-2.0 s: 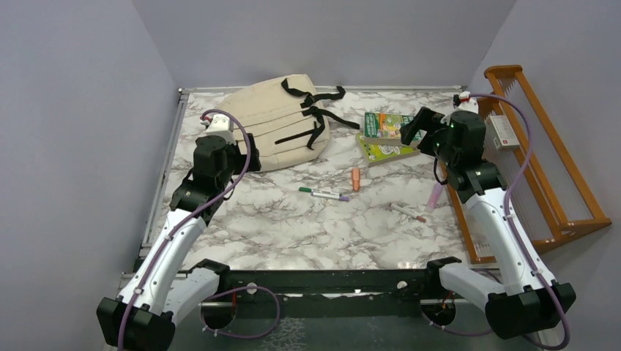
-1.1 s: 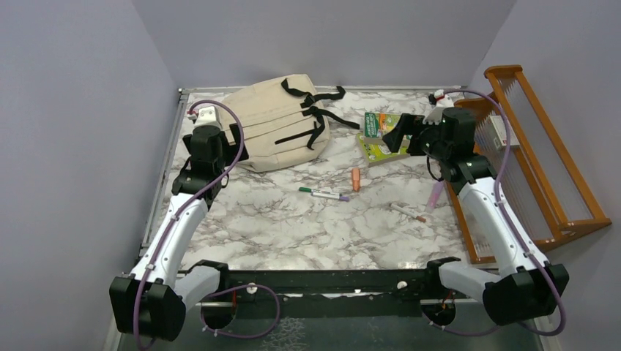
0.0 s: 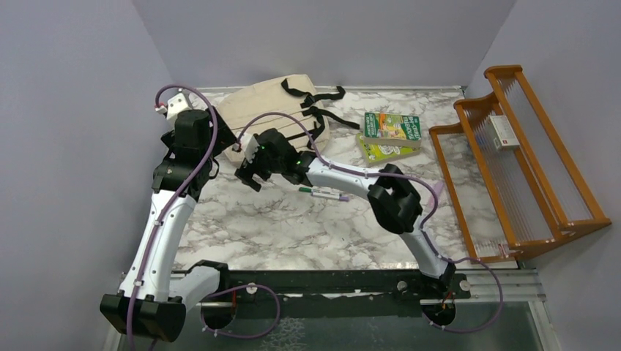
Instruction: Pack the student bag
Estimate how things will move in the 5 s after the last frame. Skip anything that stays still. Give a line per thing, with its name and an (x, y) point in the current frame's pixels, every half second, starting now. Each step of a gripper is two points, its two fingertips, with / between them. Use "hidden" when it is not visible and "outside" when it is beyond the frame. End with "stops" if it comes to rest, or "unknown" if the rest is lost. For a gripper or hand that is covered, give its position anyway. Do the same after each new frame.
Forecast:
beige backpack: (273, 123) (273, 123) (273, 124) (271, 125) (267, 121) (262, 116) (263, 111) (292, 107) (309, 107) (317, 107) (320, 109)
robot's left gripper: (198, 147)/(225, 131) (195, 148)/(225, 133) (195, 145)/(225, 133) (192, 144)/(224, 133) (191, 148)/(222, 137) (201, 160)/(230, 148) (207, 168)/(235, 156) (230, 162)/(253, 149) (252, 156)/(271, 142) (274, 152)/(291, 139) (283, 148)/(290, 143)
robot's right gripper: (244, 181)/(254, 158) (240, 174)/(247, 152) (245, 168)/(247, 159) (253, 165)/(253, 165) (272, 118)/(272, 118) (259, 74)/(259, 74) (290, 89)/(290, 89) (326, 92)/(326, 92) (351, 98)/(351, 98) (362, 112)/(362, 112) (360, 112)/(360, 112)

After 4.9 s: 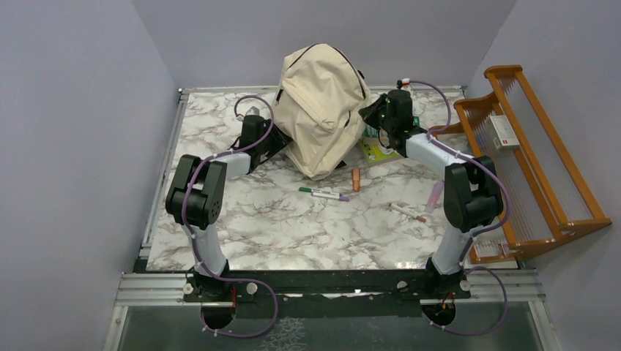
beige backpack: (322, 108) (306, 115) (289, 123) (273, 130) (264, 134) stops
robot's left gripper: (283, 145)/(291, 139) (287, 149)/(287, 149) (253, 126)/(253, 126) (221, 123)/(221, 123) (213, 129)/(224, 123) (247, 160)/(257, 156) (244, 173)/(254, 168) (245, 173)/(255, 167) (247, 174)/(256, 169) (248, 174)/(259, 168) (246, 151)/(263, 146)
robot's right gripper: (361, 112)/(361, 112) (359, 113)/(359, 113) (346, 118)/(348, 119) (319, 147)/(330, 148) (328, 154)/(340, 153) (300, 142)/(312, 142) (287, 143)/(297, 144) (287, 150)/(296, 152) (284, 153)/(289, 154) (287, 154)/(287, 154) (283, 141)/(283, 141)

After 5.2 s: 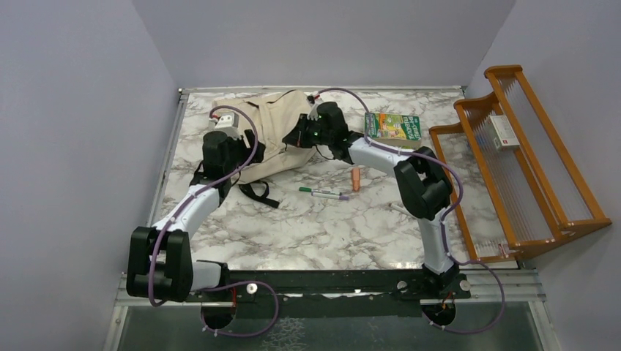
robot's left gripper: (247, 146)/(265, 145) (270, 150)/(283, 159) (278, 150)/(284, 155) (284, 153)/(285, 154) (283, 146)/(295, 157) (281, 141)/(297, 154) (287, 150)/(293, 154) (289, 155)/(290, 156) (284, 159)/(285, 159) (276, 155)/(277, 156) (278, 146)/(279, 147)
robot's right gripper: (285, 140)/(285, 140) (284, 135)/(284, 135) (284, 135)/(284, 135) (294, 135)/(294, 135) (292, 136)/(292, 136) (290, 137)/(290, 137) (290, 137)/(290, 137) (299, 132)/(299, 132) (320, 126)/(320, 126) (323, 116)/(323, 116) (333, 118)/(333, 118)

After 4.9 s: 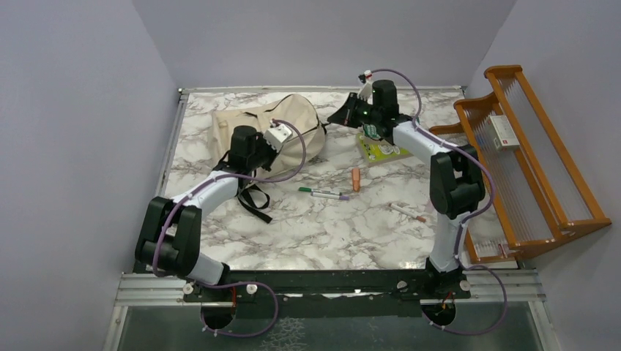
beige backpack: (269, 137) (293, 124) (298, 126) (297, 126) (296, 126) (296, 128) (294, 135) (289, 137) (284, 136) (287, 133) (301, 132)
robot's left gripper: (277, 150)/(278, 151) (280, 129)/(284, 135) (292, 141)/(299, 155) (319, 140)/(323, 154) (326, 144)/(328, 151) (324, 155)/(324, 155) (314, 163)/(314, 163) (301, 172)/(301, 172) (282, 162)/(282, 162) (272, 143)/(272, 143) (272, 129)/(278, 136)
robot's right gripper: (331, 119)/(331, 119) (339, 132)/(339, 132) (337, 132)/(337, 132) (335, 135)/(335, 135) (335, 137)/(335, 137) (335, 140)/(335, 140) (333, 125)/(333, 125) (343, 112)/(343, 112) (348, 110)/(348, 110) (350, 124)/(350, 124) (343, 141)/(343, 141)

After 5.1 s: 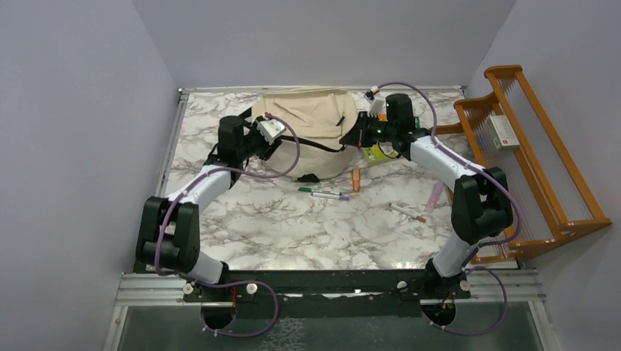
beige backpack: (305, 132) (304, 132) (304, 133) (304, 135) (303, 140) (301, 142) (298, 144) stops
robot's left gripper: (274, 131)/(282, 143) (311, 151)/(315, 169) (328, 145)/(331, 163) (332, 155)/(334, 166) (324, 168)/(324, 169) (313, 172)/(313, 172) (304, 178)/(304, 178) (299, 180)/(299, 180) (296, 170)/(301, 185) (264, 148)/(286, 155) (263, 170)/(284, 156)
robot's right gripper: (341, 141)/(341, 141) (334, 145)/(334, 145) (334, 150)/(334, 150) (335, 152)/(335, 152) (337, 151)/(337, 151) (337, 142)/(337, 142) (337, 138)/(337, 138) (340, 134)/(340, 134) (345, 134)/(347, 134) (345, 122)/(352, 121) (315, 147)/(322, 145)

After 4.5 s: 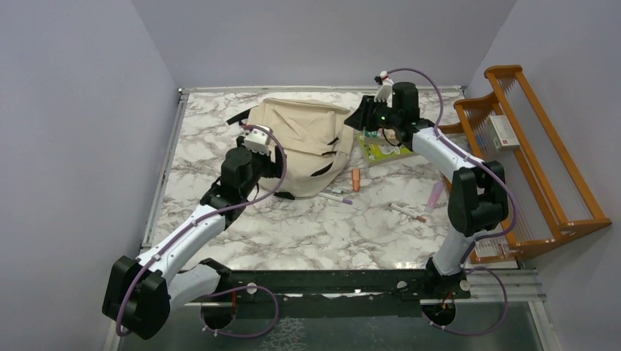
beige backpack: (298, 146) (298, 146) (297, 147) (295, 149) (295, 150) (295, 150) (295, 150) (295, 151) (293, 152) (290, 156) (289, 157)
robot's left gripper: (263, 149)/(285, 155) (263, 170)/(284, 157) (270, 173)/(281, 164) (267, 194)/(271, 191) (269, 195)/(270, 194) (270, 194)/(270, 194) (270, 195)/(270, 195) (269, 195)/(270, 195) (269, 196)/(269, 196) (259, 196)/(259, 196) (255, 202)/(255, 202)
robot's right gripper: (345, 122)/(351, 122) (315, 148)/(322, 145) (314, 157)/(321, 154) (299, 180)/(307, 173) (283, 183)/(292, 169) (276, 187)/(285, 173) (275, 191)/(284, 177) (283, 169)/(283, 169) (275, 144)/(275, 144) (273, 144)/(273, 144) (290, 118)/(290, 118)

